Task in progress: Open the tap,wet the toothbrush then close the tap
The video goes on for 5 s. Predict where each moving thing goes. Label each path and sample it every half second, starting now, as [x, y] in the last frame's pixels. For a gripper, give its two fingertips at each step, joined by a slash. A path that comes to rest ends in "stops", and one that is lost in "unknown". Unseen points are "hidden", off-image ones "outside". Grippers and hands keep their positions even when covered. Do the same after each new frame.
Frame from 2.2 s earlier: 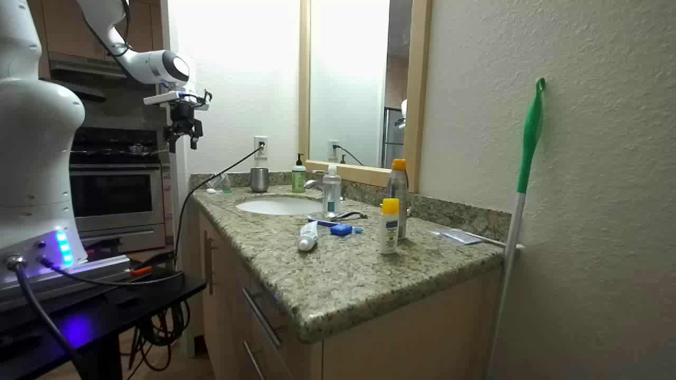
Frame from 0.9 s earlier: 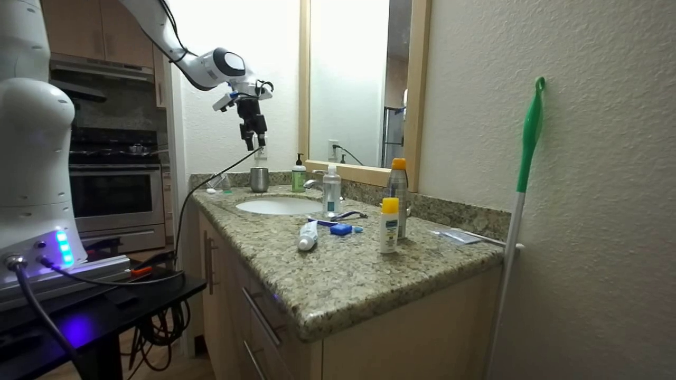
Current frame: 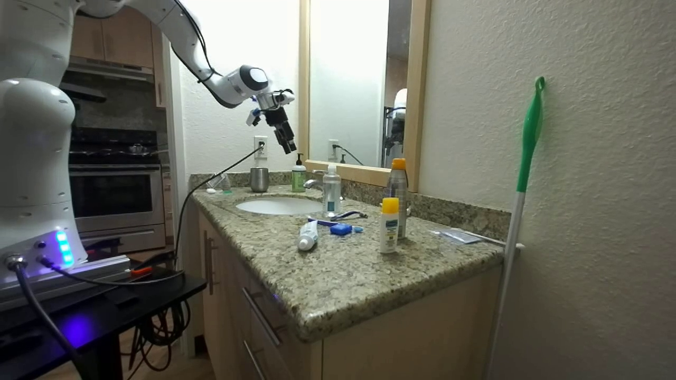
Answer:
gripper: [293, 151]/[287, 153] [316, 154]/[311, 157] [320, 157]/[315, 159] [321, 158]/[316, 160] [318, 167]/[313, 169] [316, 170]/[311, 171] [317, 171]/[312, 172] [315, 172]/[313, 173] [320, 167]/[319, 168] [325, 159]/[323, 158] [316, 115]/[311, 113]

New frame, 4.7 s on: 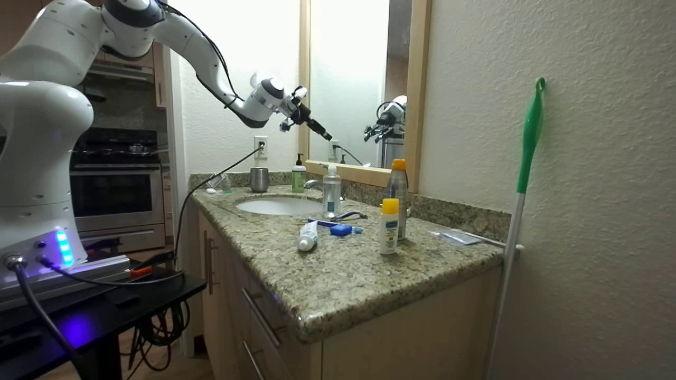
gripper: [329, 138]/[326, 138] [307, 108]/[300, 103] [303, 85]/[299, 80] [303, 67]/[303, 66] [303, 100]/[307, 93] [302, 128]/[314, 123] [296, 140]/[309, 134] [303, 173]/[319, 170] [301, 185]/[318, 182] [295, 208]/[313, 207] [291, 218]/[310, 218]

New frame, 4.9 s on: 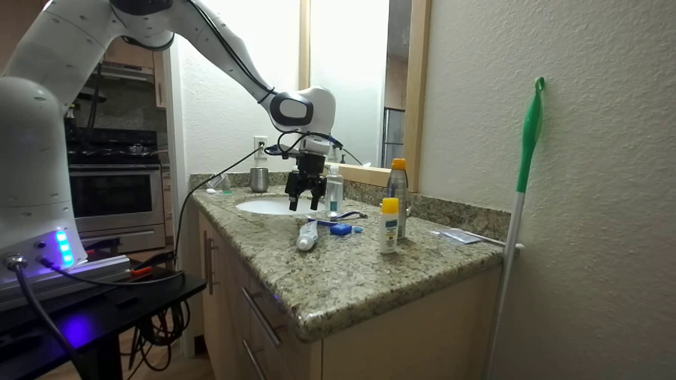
blue toothbrush: [334, 225] [334, 225] [334, 225] [335, 225] [334, 222] [317, 198] [299, 191] [281, 185] [276, 182] [280, 183] [287, 186]
gripper: [294, 211]/[312, 211] [294, 222]/[314, 222] [300, 223]/[314, 222] [308, 223]/[312, 223] [310, 222]/[312, 221] [291, 196]/[292, 195] [245, 171]/[245, 171] [238, 167]/[238, 166] [260, 177]/[259, 177] [263, 177]/[262, 177] [269, 182]/[268, 182]

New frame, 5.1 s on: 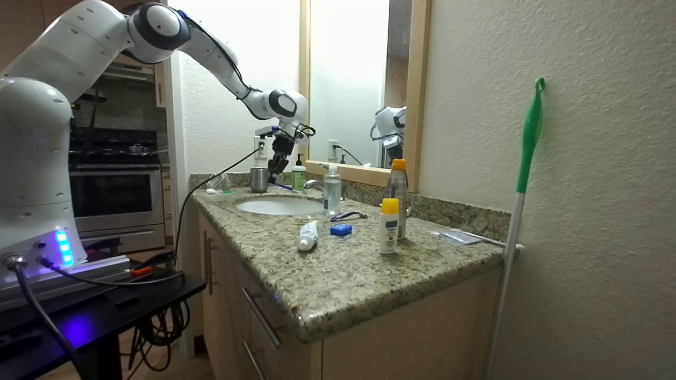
blue toothbrush: [289, 188] [293, 190] [294, 190] [294, 190] [294, 190] [282, 197] [275, 201] [274, 203] [274, 210] [275, 213] [279, 213]
gripper: [271, 184]/[270, 184] [276, 186]/[275, 186] [276, 186]/[276, 186] [276, 186]/[276, 186] [276, 186]/[276, 186] [263, 193]/[262, 193] [255, 197]/[255, 198] [253, 199]/[253, 199] [254, 209]/[254, 209] [244, 216]/[245, 216] [249, 216]/[251, 215]

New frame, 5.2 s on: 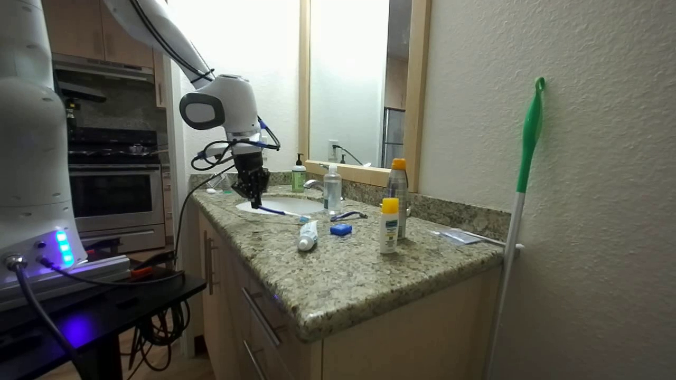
gripper: [256, 208]/[257, 207] [246, 207]/[254, 201] [253, 205]/[265, 195] [265, 204]/[273, 197] [294, 189]/[299, 184] [303, 165]/[302, 162] [310, 157]/[310, 152] [319, 152]/[320, 146] [315, 160]/[316, 152] [316, 158]/[317, 149] [322, 153]/[322, 142]

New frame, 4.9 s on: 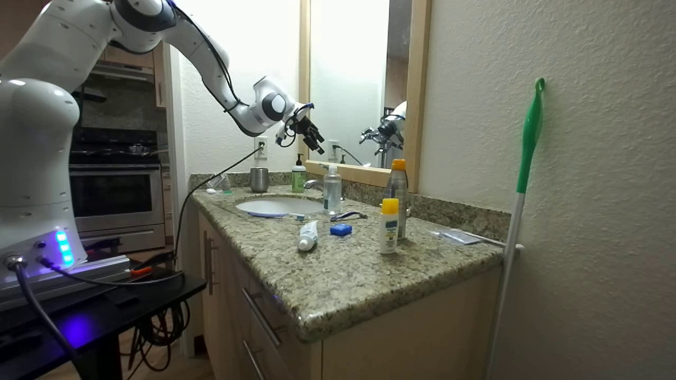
gripper: [322, 152]/[321, 142] [317, 155]/[316, 144] [316, 156]/[315, 145] [317, 157]/[316, 146] [320, 159]/[320, 147] [312, 163]/[312, 151] [325, 151]/[326, 137] [324, 152]/[325, 138] [322, 161]/[325, 148] stops

